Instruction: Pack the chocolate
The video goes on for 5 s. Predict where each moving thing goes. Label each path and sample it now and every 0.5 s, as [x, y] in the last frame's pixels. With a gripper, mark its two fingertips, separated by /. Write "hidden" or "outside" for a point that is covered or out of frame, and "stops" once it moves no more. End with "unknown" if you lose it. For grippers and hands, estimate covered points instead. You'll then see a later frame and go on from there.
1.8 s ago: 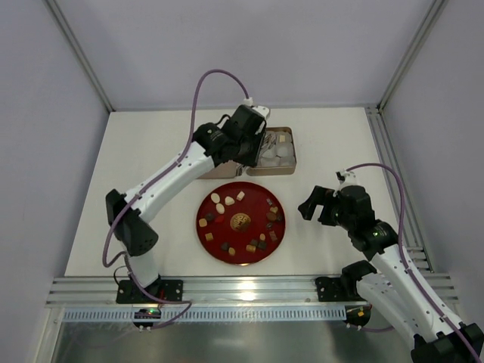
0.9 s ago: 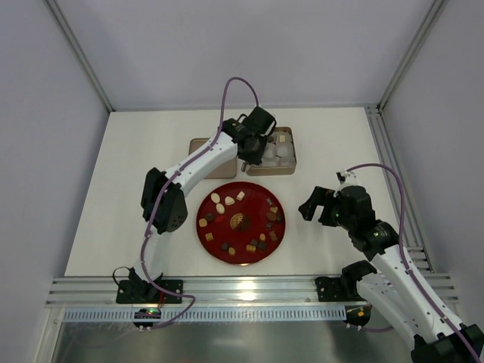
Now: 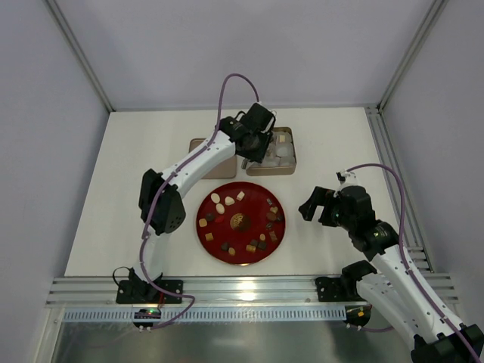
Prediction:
metal tongs: [257, 155] [248, 156] [237, 200] [231, 237] [231, 246] [228, 251] [227, 253] [227, 253] [227, 251] [226, 248] [224, 240]
caramel rectangular chocolate: [250, 248] [250, 248] [250, 248] [250, 248] [250, 248] [250, 248] [250, 248] [250, 247] [249, 244] [248, 238] [245, 230]
robot's left gripper: [251, 157]/[260, 160] [242, 156]/[252, 160] [227, 209]/[237, 215] [221, 236]/[230, 244] [222, 241]/[230, 250] [220, 245]/[228, 254] [219, 249]/[226, 259] [220, 250]/[227, 259] [222, 250]/[226, 257] [219, 247]/[223, 252] [219, 238]/[223, 243]

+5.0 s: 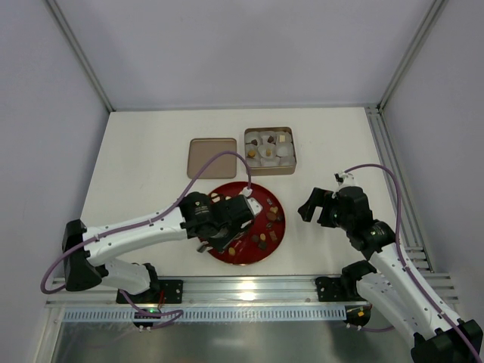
metal tongs: [224, 241] [225, 223] [244, 184] [262, 162] [270, 155] [270, 157] [271, 157] [271, 154] [213, 129] [169, 132] [154, 153]
caramel rectangular chocolate: [245, 231] [247, 213] [261, 174] [276, 152] [283, 146] [283, 149] [284, 151] stops
robot's left gripper: [218, 240]/[223, 244] [222, 223]/[227, 227] [242, 188]/[247, 191] [260, 156]/[265, 158] [266, 159]/[270, 161] [266, 160]/[271, 162] [265, 159]/[272, 162] [265, 158]/[272, 161] [233, 133]/[241, 134] [153, 152]/[161, 149] [152, 164]/[161, 160]
robot's right gripper: [300, 209]/[323, 214] [300, 209]/[323, 214] [299, 208]/[322, 213] [299, 209]/[322, 213] [299, 209]/[322, 214] [299, 209]/[322, 213] [299, 209]/[323, 213] [299, 209]/[323, 213] [298, 206]/[322, 210] [294, 204]/[316, 207] [293, 203]/[315, 206]

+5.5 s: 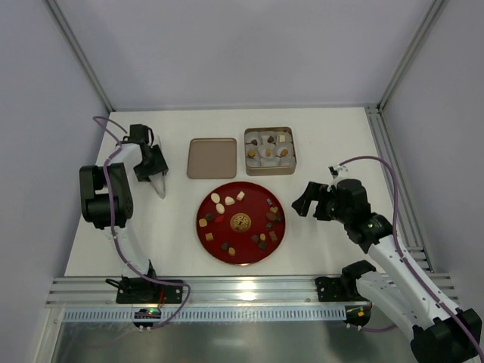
gold tin lid: [213, 158] [213, 158] [213, 158] [213, 158] [213, 158] [213, 158] [213, 158] [211, 158] [206, 158] [203, 156] [203, 150]
robot's left gripper: [150, 181]/[164, 174] [144, 183]/[165, 174] [137, 157]/[158, 147] [174, 152]/[187, 149] [181, 161]/[191, 159] [187, 161]/[192, 159] [191, 160]/[191, 160] [188, 160]/[188, 160] [182, 155]/[182, 155] [178, 157]/[178, 157] [178, 152]/[178, 152]
robot's right gripper: [293, 204]/[316, 207] [293, 205]/[316, 207] [294, 204]/[316, 207] [291, 193]/[313, 196] [285, 185]/[308, 189] [278, 180]/[299, 183] [262, 170]/[283, 173] [247, 161]/[268, 163] [232, 159]/[253, 159] [226, 156]/[246, 156] [223, 154]/[242, 155]

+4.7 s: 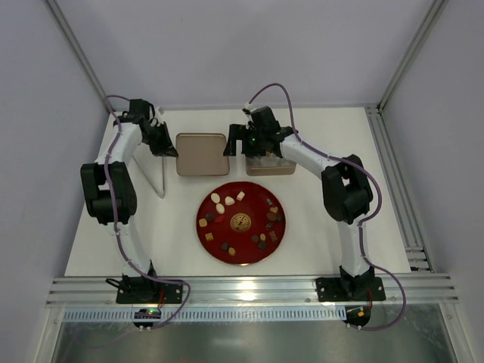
gold tin lid: [202, 154] [203, 148] [207, 148] [213, 146] [226, 142] [244, 137] [245, 140] [247, 142] [250, 138] [257, 140] [260, 117]
robot's left gripper: [178, 155]/[178, 155] [178, 149]/[178, 149] [181, 151]/[181, 151] [183, 150]/[184, 150] [209, 146]/[227, 154] [233, 156]/[250, 173] [241, 144]/[255, 160] [247, 147]/[249, 151] [251, 145]/[252, 146] [260, 148]/[261, 149] [262, 120]/[263, 121]
robot's right gripper: [225, 155]/[245, 155] [219, 153]/[239, 155] [212, 149]/[223, 153] [219, 154]/[220, 155] [237, 142]/[238, 143] [251, 140]/[252, 141] [255, 142]/[256, 143] [256, 144]/[257, 145] [252, 138]/[263, 150] [276, 111]/[292, 127] [304, 105]/[322, 119]

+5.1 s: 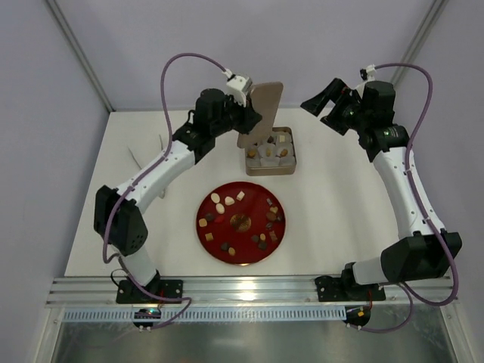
gold tin lid: [260, 115] [274, 137] [272, 132] [271, 137] [272, 140] [272, 143] stops
robot's left gripper: [262, 118]/[263, 119] [272, 135]/[272, 135] [266, 129]/[266, 128] [266, 134]/[267, 133] [266, 137]/[267, 136] [266, 142]/[266, 140] [264, 144]/[266, 140] [257, 144]/[259, 139] [250, 144]/[252, 139] [245, 146]/[247, 142] [240, 149]/[242, 146]
robot's right gripper: [303, 105]/[321, 119] [292, 128]/[310, 138] [288, 133]/[305, 144] [286, 138]/[303, 149] [285, 139]/[302, 149] [284, 141]/[301, 151] [283, 143]/[300, 153] [282, 144]/[299, 153] [279, 140]/[296, 150] stops

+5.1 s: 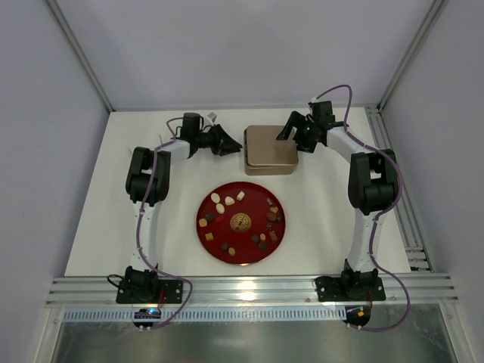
gold tin lid: [272, 145] [269, 146] [268, 146] [267, 146] [267, 146] [267, 147] [267, 147] [266, 148] [266, 148] [264, 149] [261, 150]
robot's left gripper: [240, 150]/[241, 147] [239, 155]/[241, 153] [240, 155]/[242, 154] [240, 156]/[241, 155] [240, 156]/[241, 155] [240, 155]/[241, 154] [241, 158]/[242, 156] [240, 159]/[242, 157] [239, 159]/[242, 157] [232, 157]/[237, 152] [232, 151]/[237, 146]
robot's right gripper: [277, 140]/[295, 149] [275, 141]/[292, 149] [274, 141]/[291, 148] [273, 140]/[291, 148] [273, 140]/[290, 147] [271, 142]/[290, 148] [270, 145]/[290, 148] [271, 146]/[289, 152] [273, 146]/[290, 153] [270, 151]/[288, 157] [268, 152]/[285, 158]

